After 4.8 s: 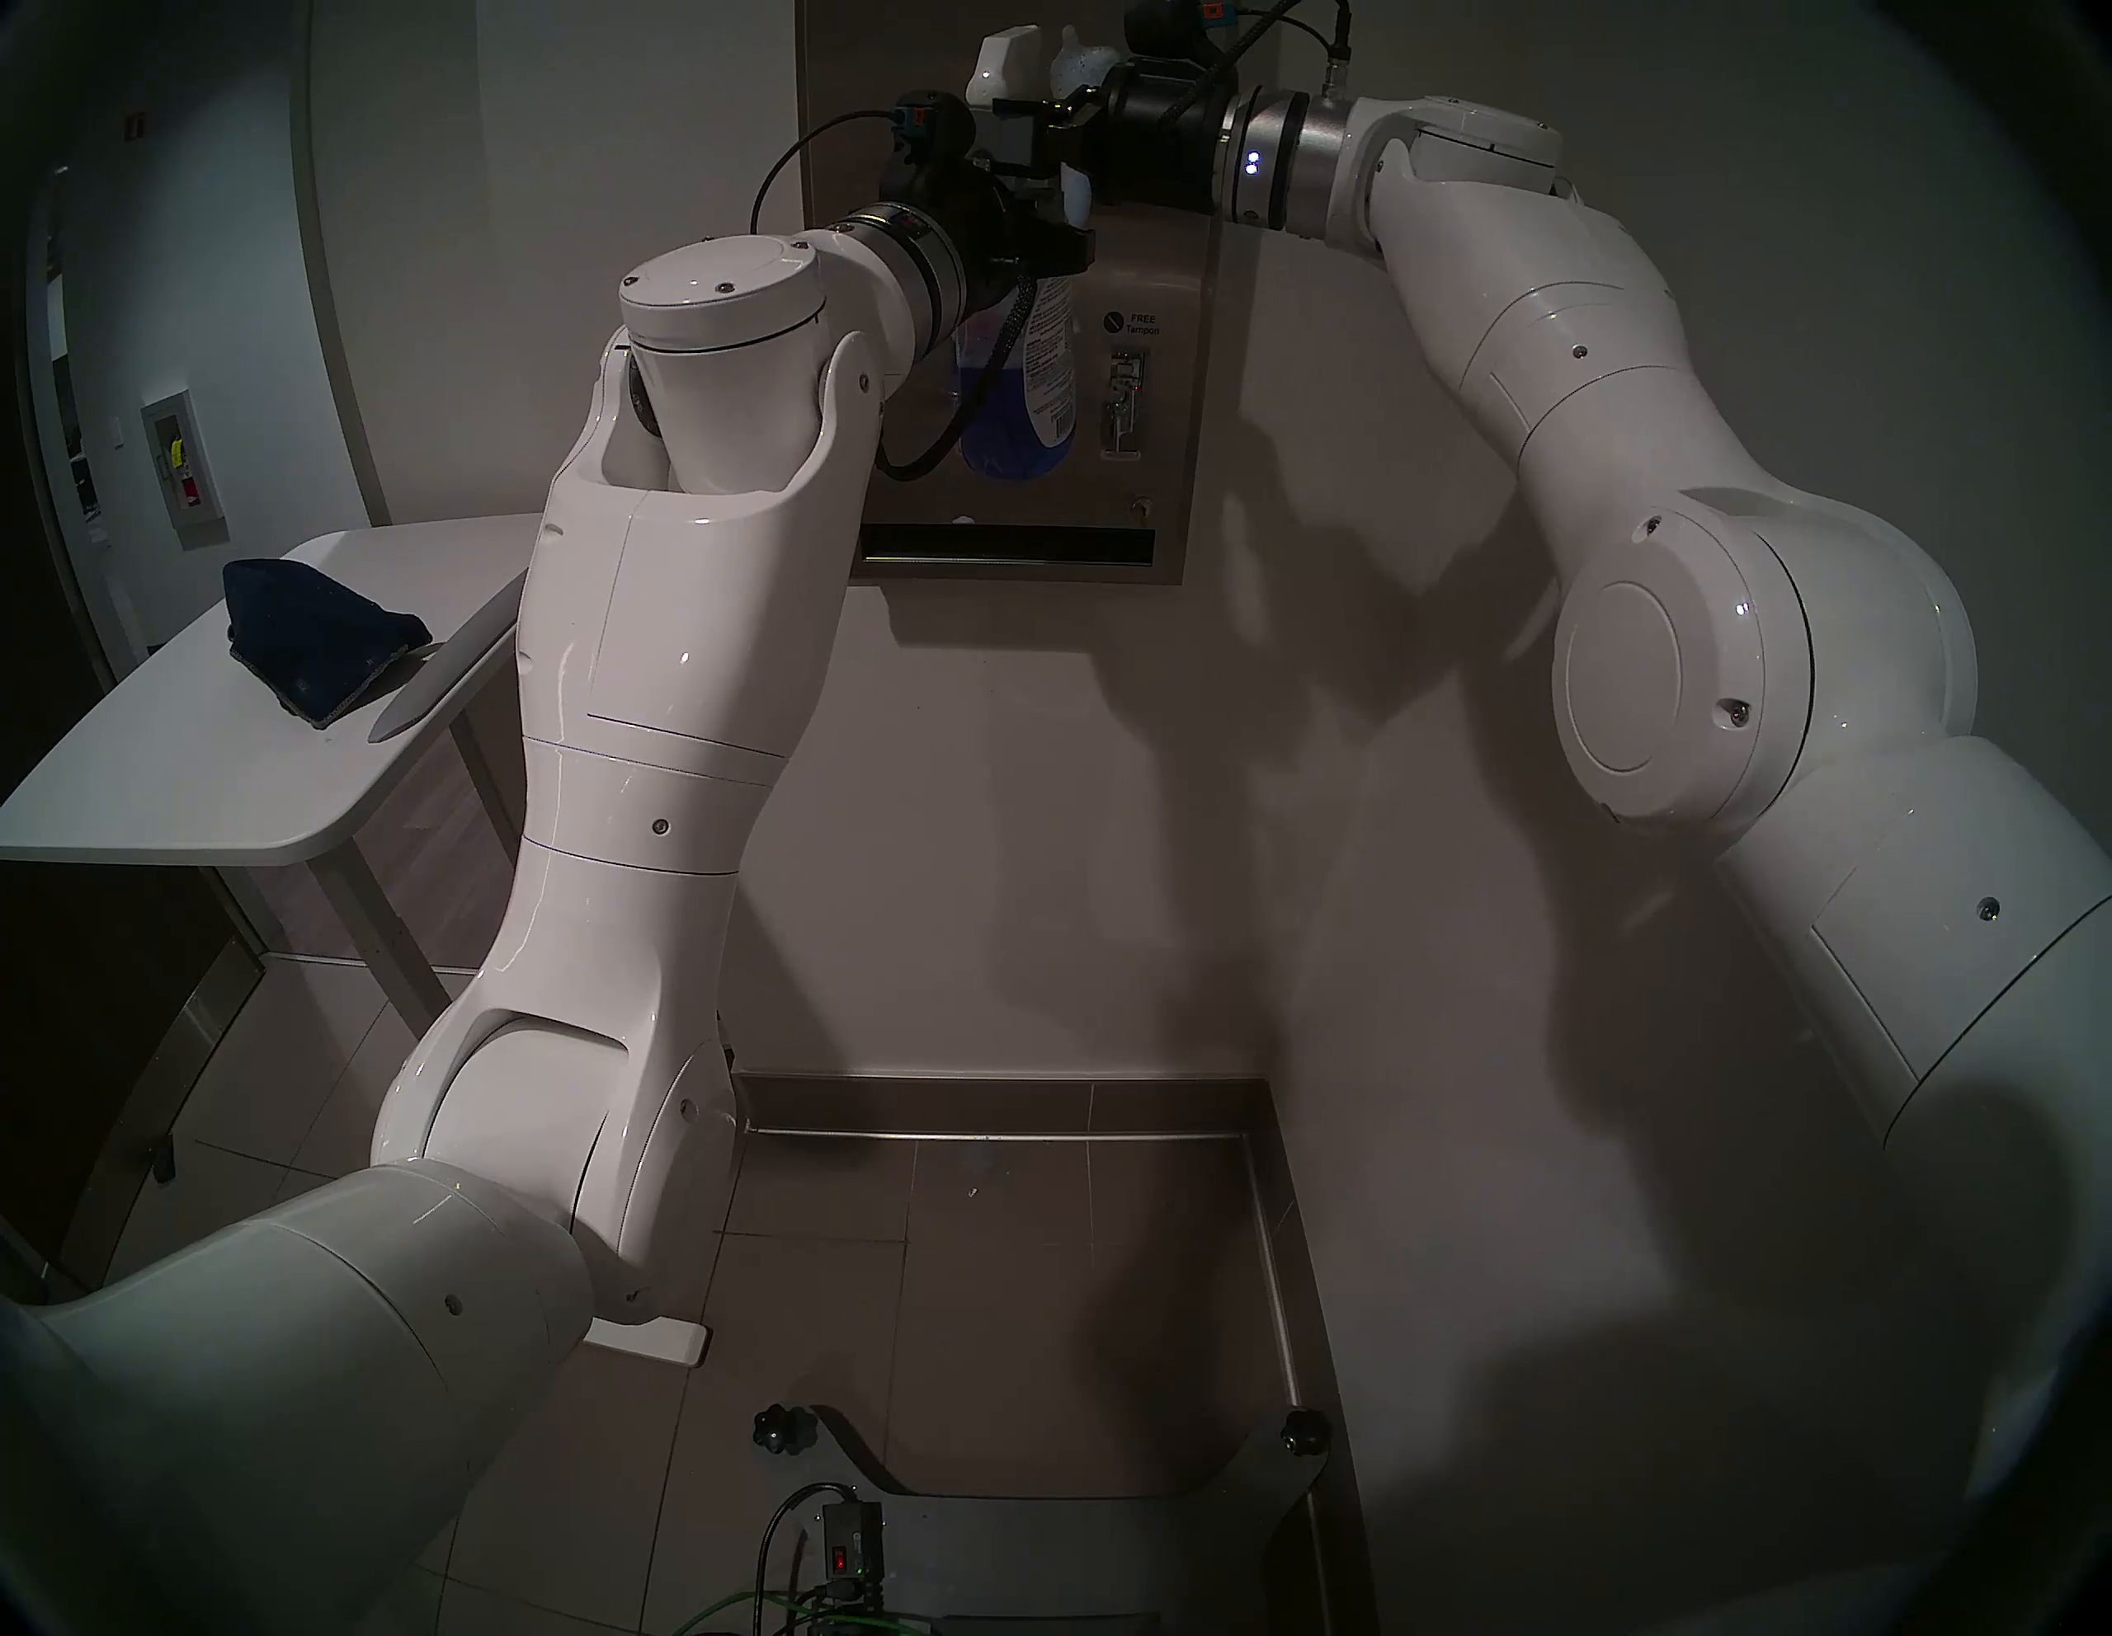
spray bottle of blue cleaner: (1017, 284) (1017, 287) (1017, 290) (1017, 293) (1017, 294) (1017, 297) (1017, 297) (1005, 291) (956, 273) (807, 244) (657, 244)
robot's left gripper: (989, 190)/(1033, 195) (990, 194)/(1034, 199) (989, 200)/(1034, 205) (990, 202)/(1034, 207) (990, 205)/(1034, 210) (989, 207)/(1033, 211) (989, 207)/(1033, 211) (989, 205)/(1033, 210) (937, 180)/(982, 185) (783, 146)/(828, 150) (571, 154)/(617, 157)
robot's right gripper: (1040, 108)/(993, 117) (1122, 101)/(1080, 109) (1223, 71)/(1181, 75) (1308, 33)/(1253, 22) (1300, 148)/(1240, 123) (1298, 246)/(1234, 213) (1307, 331)/(1227, 298) (1332, 374)/(1237, 343) (1340, 378)/(1240, 345) stops

